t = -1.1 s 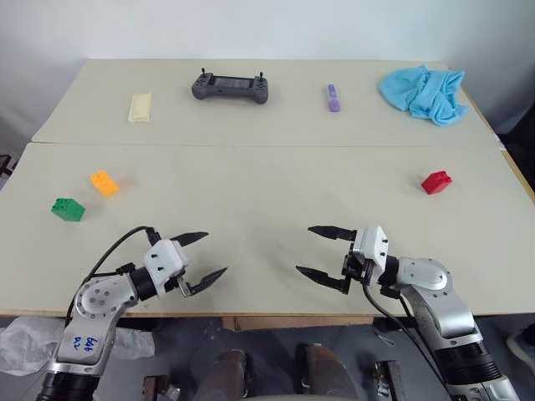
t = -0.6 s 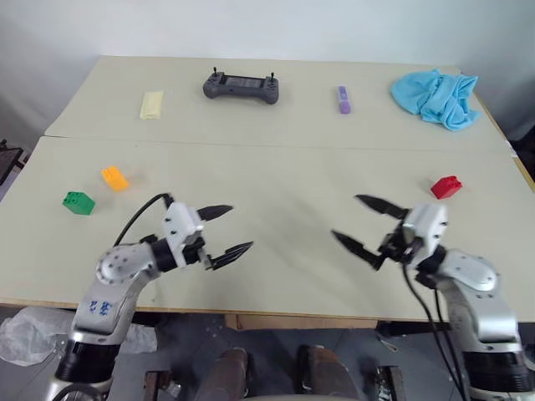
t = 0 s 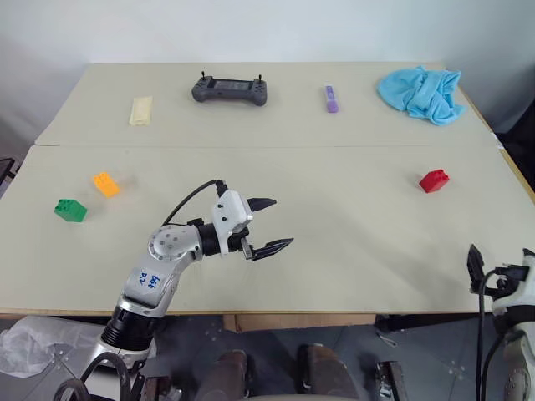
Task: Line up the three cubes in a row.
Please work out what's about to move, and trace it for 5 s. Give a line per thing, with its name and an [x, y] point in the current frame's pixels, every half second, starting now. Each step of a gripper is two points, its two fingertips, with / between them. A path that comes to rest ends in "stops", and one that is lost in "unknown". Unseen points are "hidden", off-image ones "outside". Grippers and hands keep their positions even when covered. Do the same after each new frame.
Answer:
red toy block: [434, 180] [428, 179] [424, 178] [401, 185] [334, 215] [324, 227] stops
green toy block: [70, 211] [70, 211] [71, 210] [73, 208] [78, 205] [77, 206] [73, 208] [72, 208] [69, 208] [75, 190] [111, 181]
left gripper: [277, 201]/[294, 239] [269, 201]/[288, 238] [262, 198]/[283, 234] [253, 199]/[275, 235] [243, 212]/[263, 246] [231, 214]/[253, 246] [178, 217]/[207, 241] [90, 224]/[130, 231] [29, 214]/[75, 211] [54, 193]/[89, 192] [107, 181]/[129, 184]
right gripper: [524, 248]/[472, 244] [484, 213]/[444, 217] [451, 191]/[425, 199] [404, 180]/[391, 194] [337, 207]/[330, 228] [327, 214]/[324, 240] [317, 207]/[318, 242] [300, 200]/[295, 239] [287, 194]/[278, 236] [305, 197]/[293, 237] [327, 201]/[313, 241]

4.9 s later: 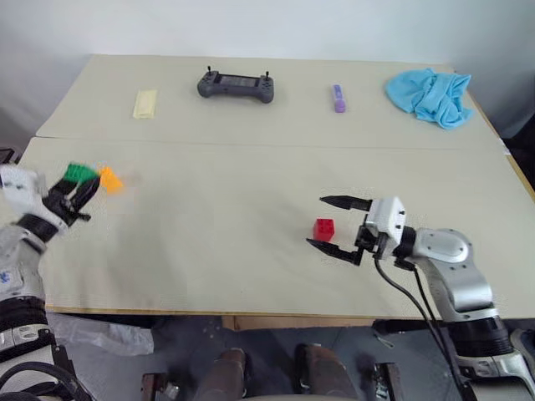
green toy block: [79, 175] [239, 205] [278, 225] stops
orange toy block: [110, 180] [107, 181] [114, 178] [113, 178] [109, 179] [112, 178] [114, 177] [112, 178] [112, 175] [135, 175] [215, 217]
left gripper: [74, 176]/[99, 176] [239, 198]/[249, 215] [279, 216]/[283, 237] [230, 212]/[243, 231] [144, 205]/[173, 221] [61, 224]/[103, 230] [55, 223]/[97, 216] [82, 191]/[118, 188] [100, 171]/[129, 168] [126, 173]/[146, 176] [213, 209]/[219, 228]
right gripper: [319, 199]/[305, 239] [358, 211]/[343, 248] [377, 219]/[356, 254] [363, 209]/[343, 246] [335, 192]/[320, 231] [315, 179]/[303, 222] [314, 182]/[301, 222] [315, 178]/[298, 216] [316, 175]/[297, 213] [322, 176]/[303, 214] [340, 187]/[322, 225]

